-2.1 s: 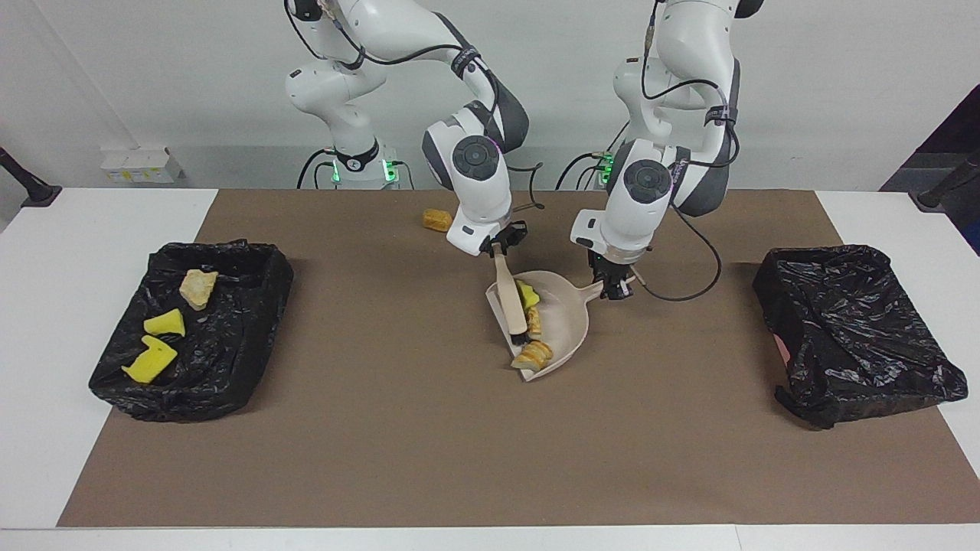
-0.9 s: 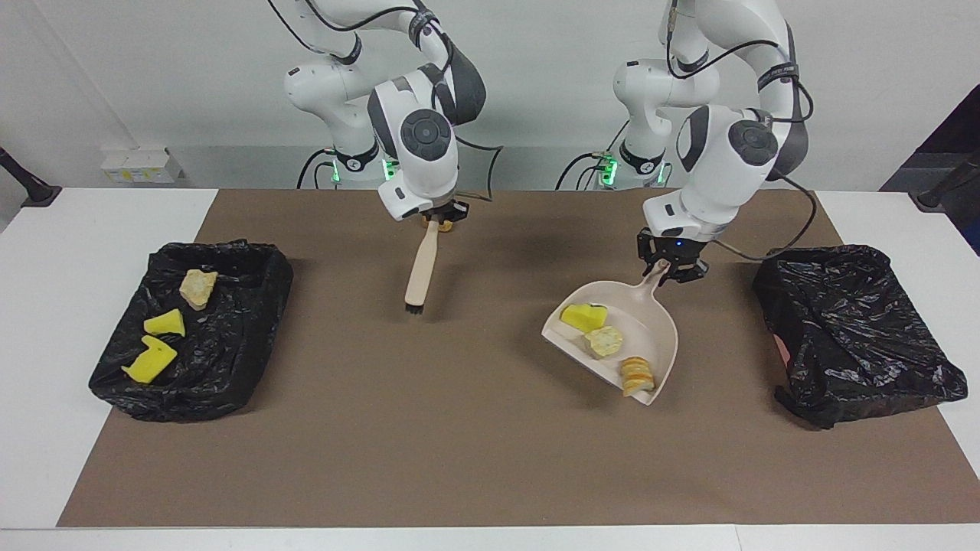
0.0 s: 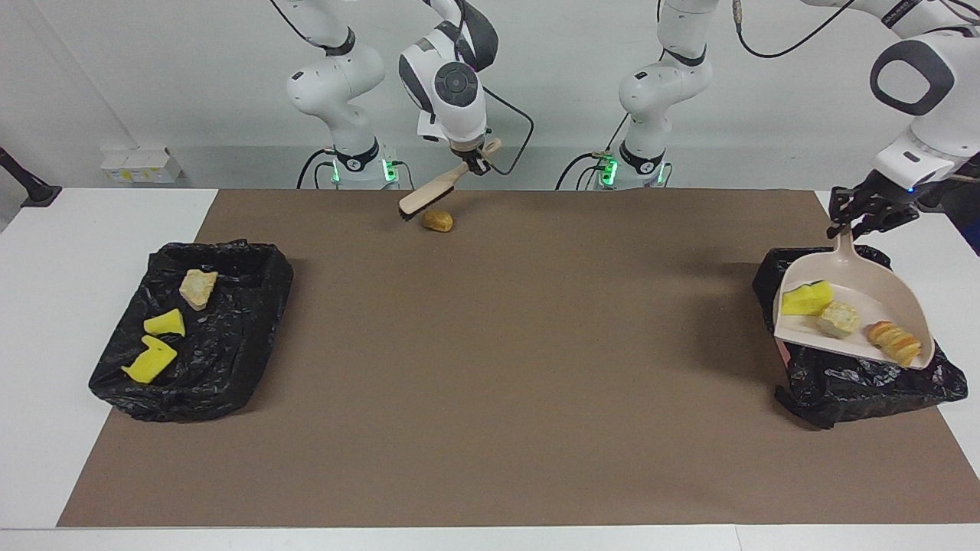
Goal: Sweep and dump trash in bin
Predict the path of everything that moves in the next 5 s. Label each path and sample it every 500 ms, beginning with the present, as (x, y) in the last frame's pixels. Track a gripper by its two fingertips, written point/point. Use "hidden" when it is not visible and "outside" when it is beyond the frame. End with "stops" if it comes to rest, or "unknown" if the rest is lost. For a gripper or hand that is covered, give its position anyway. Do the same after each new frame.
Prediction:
beige hand brush: (444, 184) (450, 208) (456, 235) (438, 270) (416, 277) (403, 282) (399, 285) (398, 285) (400, 286) (415, 291) (432, 295)
beige dustpan: (851, 305) (888, 294) (923, 284) (934, 283) (925, 295) (927, 296) (929, 290) (917, 292) (847, 298) (716, 294) (582, 290)
yellow and green sponge piece: (805, 298) (843, 284) (879, 271) (886, 272) (874, 282) (871, 288) (867, 302) (848, 318) hidden hidden (825, 335)
pale bread chunk: (838, 320) (850, 306) (858, 297) (825, 320) (825, 320) (832, 318) (839, 315) (838, 315) hidden hidden (839, 315)
striped croissant piece: (894, 341) (915, 333) (926, 330) (855, 366) stops
golden brown nugget: (438, 220) (443, 242) (448, 265) (457, 299) stops
robot's left gripper: (834, 235)/(850, 238) (936, 203)/(956, 207) (973, 207)/outside outside (965, 221)/outside outside (949, 212)/(970, 218) (971, 193)/outside (851, 230)/(870, 238) (685, 247)/(695, 259) (618, 262)/(625, 273)
robot's right gripper: (468, 161)/(474, 169) (476, 171)/(482, 178) (479, 216)/(487, 221) (452, 236)/(461, 241) (412, 239)/(423, 242) (393, 243)/(405, 243) (388, 243)/(400, 243) (388, 245)/(400, 244) (395, 249)/(406, 249) (416, 258)/(427, 257) (428, 261)/(438, 261)

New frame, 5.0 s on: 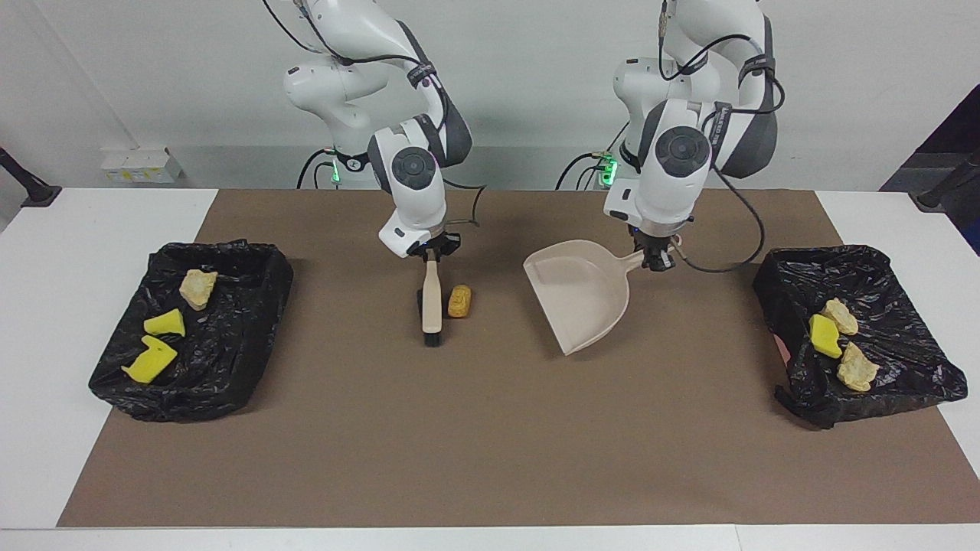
beige hand brush: (432, 295) (454, 293) (495, 288) (496, 282) (488, 273) (495, 260) (502, 252) (504, 247) stops
beige dustpan: (583, 289) (553, 293) (554, 292) (585, 307) (653, 317) (720, 317) (797, 302) (885, 278) (952, 258) (924, 277) (840, 315)
golden brown nugget: (459, 302) (474, 299) (509, 298) (570, 316) (654, 329) (725, 332) (777, 325) (825, 313) (863, 314) hidden hidden
robot's left gripper: (619, 262)/(625, 273) (602, 259)/(608, 270) (602, 260)/(608, 270) (631, 268)/(639, 279) (689, 262)/(702, 271) (783, 246)/(799, 251) (886, 214)/(904, 218) (974, 189)/outside outside (949, 205)/(973, 210) (764, 261)/(783, 263)
robot's right gripper: (427, 261)/(438, 261) (453, 259)/(464, 258) (504, 250)/(514, 248) (502, 246)/(513, 244) (475, 234)/(486, 233) (496, 215)/(507, 215) (502, 214)/(512, 214) (499, 213)/(510, 213) (485, 206)/(521, 207) (457, 196)/(499, 194) (406, 201)/(452, 193)

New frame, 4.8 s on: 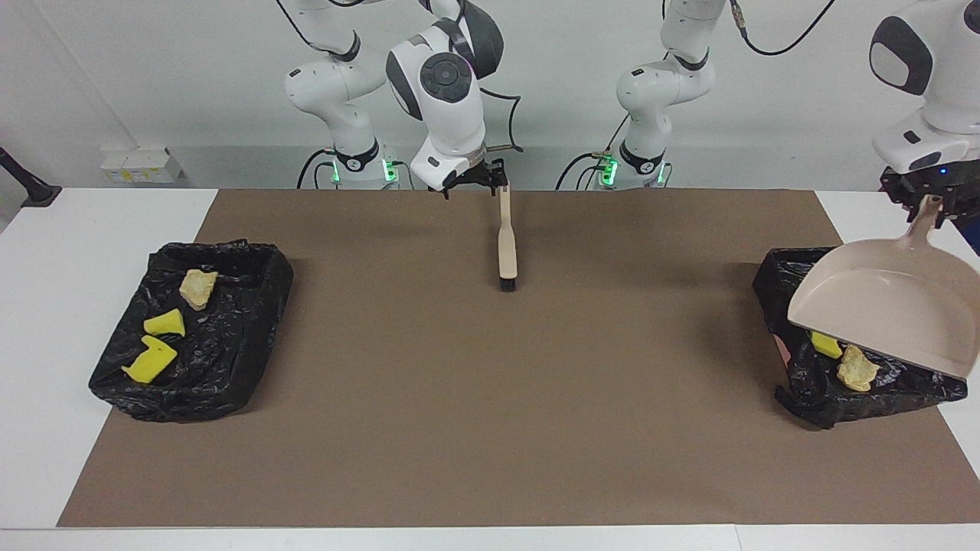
beige dustpan: (891, 297) (779, 337) (561, 371) (520, 372) (510, 375) stops
robot's left gripper: (860, 238)/(881, 241) (667, 284)/(684, 286) (546, 309)/(560, 311) (518, 310)/(532, 313) (510, 313)/(526, 316) (546, 304)/(590, 305) (635, 271)/(682, 267) (692, 232)/(742, 231) (726, 197)/(779, 197) (733, 189)/(787, 189) (736, 186)/(790, 186)
robot's right gripper: (436, 199)/(480, 194) (358, 207)/(407, 198) (280, 210)/(331, 203) (218, 208)/(271, 203) (202, 202)/(255, 198) (204, 204)/(257, 202) (208, 203)/(264, 200) stops

